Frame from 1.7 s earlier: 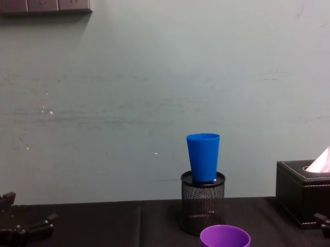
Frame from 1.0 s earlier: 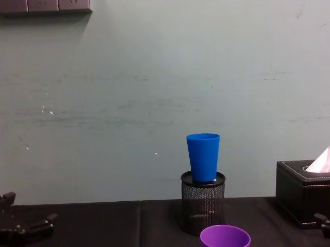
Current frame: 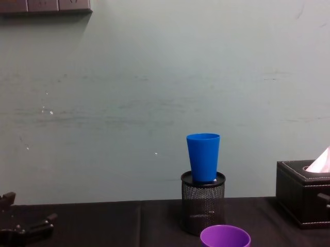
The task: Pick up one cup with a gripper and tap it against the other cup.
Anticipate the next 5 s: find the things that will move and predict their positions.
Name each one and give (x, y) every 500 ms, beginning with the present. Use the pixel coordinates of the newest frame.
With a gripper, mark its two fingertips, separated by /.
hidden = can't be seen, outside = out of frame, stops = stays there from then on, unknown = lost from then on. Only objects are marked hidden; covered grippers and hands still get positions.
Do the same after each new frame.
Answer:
purple plastic cup: (225, 244) (225, 244) (225, 244) (225, 244) (221, 243) (220, 243) (221, 242) (221, 241) (219, 239) (216, 236) (215, 225)
robot's right gripper: (320, 199)/outside (302, 246)/(325, 215) outside/(288, 246) outside/(257, 244) outside/(236, 234) outside/(222, 229) outside/(221, 224) outside/(219, 226) outside/(218, 228) outside/(218, 227) (198, 214)/(211, 195)

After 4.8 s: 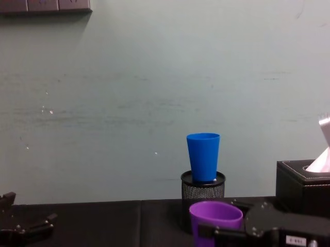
purple plastic cup: (215, 234) (214, 210) (213, 187) (212, 175) stops
robot's right gripper: (198, 227)/(212, 207) (198, 194)/(210, 176) (197, 175)/(209, 158) (195, 162)/(208, 147) stops

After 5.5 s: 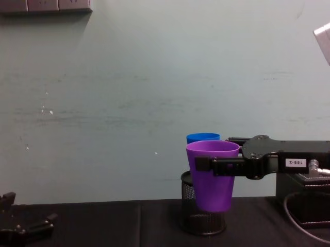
purple plastic cup: (212, 175) (212, 175) (212, 177) (210, 171) (206, 163) (204, 162) (204, 155) (203, 150) stops
robot's right gripper: (196, 162)/(208, 147) (196, 162)/(208, 147) (195, 165)/(208, 149) (194, 160)/(207, 146) (191, 151)/(205, 140) (189, 151)/(203, 141) (190, 143)/(205, 133) (189, 139)/(204, 130) stops

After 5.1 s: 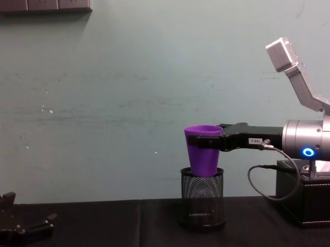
purple plastic cup: (203, 150) (203, 150) (203, 150) (203, 150) (204, 159) (214, 177) (220, 206) (217, 227) (214, 237) (214, 240) (215, 240)
robot's right gripper: (189, 139)/(204, 130) (189, 139)/(204, 130) (189, 139)/(204, 130) (188, 139)/(203, 130) (188, 145)/(203, 134) (198, 167)/(211, 152) (205, 200)/(216, 179) (199, 230)/(210, 206) (197, 245)/(208, 220) outside/(210, 225) outside/(211, 221)

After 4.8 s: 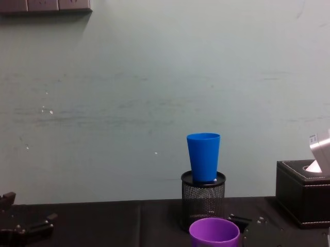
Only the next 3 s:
robot's right gripper: outside/(210, 223) outside/(213, 221) (198, 207)/(217, 180) (231, 180)/(261, 167) (251, 190)/(286, 182) stops

